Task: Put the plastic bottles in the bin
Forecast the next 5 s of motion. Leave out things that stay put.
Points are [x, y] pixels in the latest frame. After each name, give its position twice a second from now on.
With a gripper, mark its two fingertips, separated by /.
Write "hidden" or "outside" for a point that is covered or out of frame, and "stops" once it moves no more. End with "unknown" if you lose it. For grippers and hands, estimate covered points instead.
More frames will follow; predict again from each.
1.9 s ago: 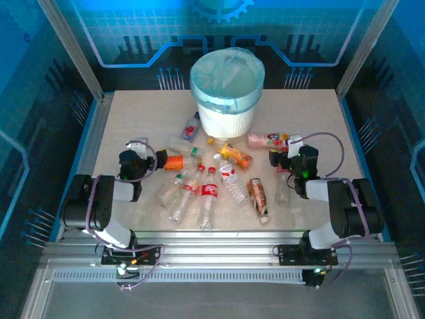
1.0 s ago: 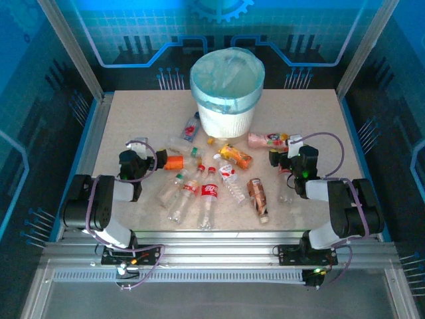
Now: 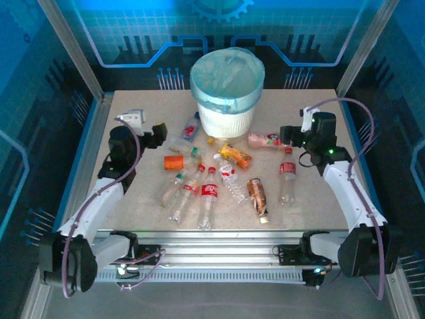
clear bottle with red label: [288, 178] [288, 178] [288, 178] [288, 178] [288, 176] [293, 168] [293, 154] [274, 117] [234, 65] [224, 73] [225, 93]
left gripper: [162, 125]/[159, 139] [190, 135]/[194, 148] [218, 145]/[228, 158] [230, 149]/[243, 162] [231, 149]/[244, 161] [229, 145]/[244, 158] [225, 134]/[241, 146] [209, 96]/[228, 105] [191, 67]/[208, 70] [186, 62]/[202, 63] [185, 62]/[202, 63]
right gripper: [282, 129]/[293, 130] [282, 137]/[295, 139] [282, 144]/[298, 147] [282, 150]/[297, 152] [284, 150]/[296, 151] [290, 139]/[300, 140] [291, 123]/[301, 123] [269, 79]/[282, 79] [225, 29]/[236, 28] [212, 42]/[222, 39] [209, 46]/[225, 41]

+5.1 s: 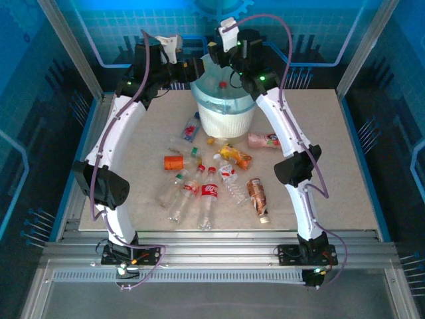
left gripper: [185, 62]/[202, 62] [197, 71]/[216, 76] [220, 88]/[237, 95] [246, 107]/[260, 115] [271, 126]/[282, 135] [277, 131]/[286, 141] [277, 133]/[286, 144] stops
right gripper: [209, 46]/[226, 41] [240, 56]/[257, 52] [260, 79]/[276, 79] [278, 106]/[291, 112] [296, 132]/[306, 144] [297, 136]/[306, 150] [295, 134]/[302, 150] [294, 134]/[300, 148] [294, 134]/[298, 146] stops

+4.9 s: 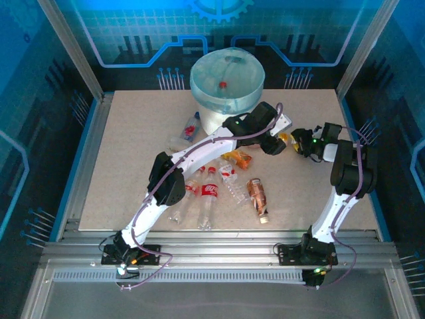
pink drink bottle: [271, 140] [272, 138] [273, 130] [274, 128] [257, 107] [237, 80] hidden hidden hidden hidden hidden
left gripper: [278, 135]/[286, 146] [277, 134]/[285, 145] [271, 125]/[282, 135] [252, 107]/[267, 118] [224, 95]/[240, 103] [194, 83]/[211, 89] [189, 83]/[206, 87] [190, 85]/[207, 88] [191, 87]/[209, 90] [191, 111]/[209, 115] [182, 141]/[197, 144]
right gripper: [292, 136]/[296, 146] [293, 132]/[298, 143] [294, 120]/[298, 128] [290, 114]/[294, 122] [268, 90]/[274, 96] [241, 60]/[249, 65] [231, 58]/[242, 60] [227, 63]/[240, 61] [222, 67]/[238, 62] [222, 115]/[235, 107] [213, 146]/[224, 141]

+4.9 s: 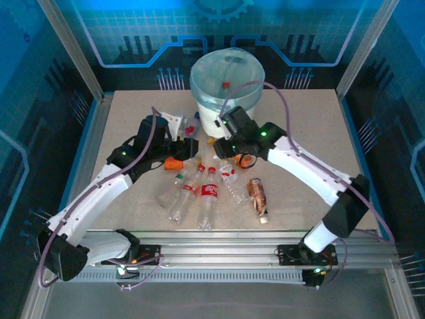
water bottle with white cap: [232, 181] [232, 181] [232, 181] [232, 181] [232, 181] [234, 179] [236, 173] [232, 159] [228, 98] [228, 69] [220, 81]
left gripper: [182, 140]/[198, 142] [181, 147]/[196, 150] [181, 147]/[196, 150] [181, 147]/[196, 150] [181, 147]/[196, 150] [180, 145]/[195, 148] [178, 140]/[194, 143] [175, 119]/[192, 124] [185, 81]/[202, 86] [194, 53]/[211, 56] [197, 50]/[214, 51]
right gripper: [214, 145]/[225, 138] [205, 150]/[218, 152] [206, 153]/[219, 152] [207, 155]/[219, 152] [209, 158]/[219, 152] [211, 155]/[221, 150] [209, 146]/[219, 140] [210, 129]/[220, 124] [215, 68]/[227, 64] [217, 33]/[228, 31] [213, 35]/[228, 32]

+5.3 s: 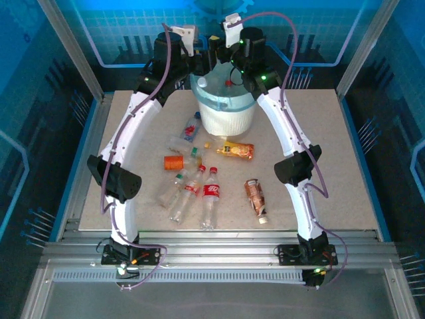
Coca-Cola bottle: [211, 200] [211, 200] [211, 200] [211, 200] [211, 200] [211, 200] [212, 200] [214, 200] [217, 190] [216, 140] [216, 77]
left gripper: [199, 51]/[215, 52] [198, 53]/[215, 54] [189, 72]/[206, 74] [173, 118]/[190, 120] [173, 145]/[188, 149] [177, 150]/[192, 156] [179, 151]/[193, 157] [179, 151]/[194, 157] [177, 140]/[193, 146] [177, 105]/[195, 113] [188, 65]/[206, 71]
right gripper: [211, 40]/[228, 37] [211, 43]/[228, 39] [207, 69]/[224, 64] [205, 129]/[219, 123] [206, 160]/[220, 159] [205, 167]/[219, 166] [207, 170]/[219, 169] [208, 170]/[218, 169] [212, 158]/[222, 156] [210, 100]/[222, 96] [210, 38]/[223, 34]

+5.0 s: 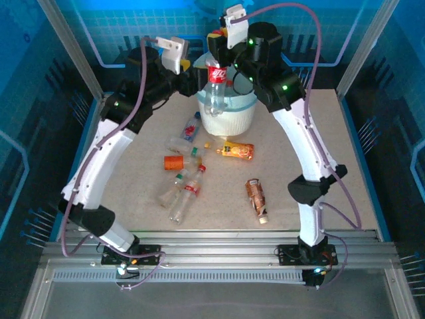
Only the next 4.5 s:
Coca-Cola bottle: [216, 77] [223, 60] [227, 71] [228, 82] [231, 92] stops
left gripper: [188, 64]/[207, 71] [195, 43]/[213, 46] [202, 47]/[219, 50] [202, 47]/[220, 49] [201, 47]/[219, 49] [189, 84]/[206, 87] [175, 130]/[191, 135] [168, 132]/[185, 138] [163, 138]/[179, 148] [161, 155]/[176, 163]
right gripper: [210, 38]/[223, 34] [221, 24]/[233, 22] [221, 37]/[234, 35] [217, 44]/[233, 40] [217, 45]/[234, 42] [212, 92]/[227, 88] [205, 151]/[218, 146] [198, 158]/[213, 153] [200, 159]/[215, 155] [195, 166]/[210, 164]

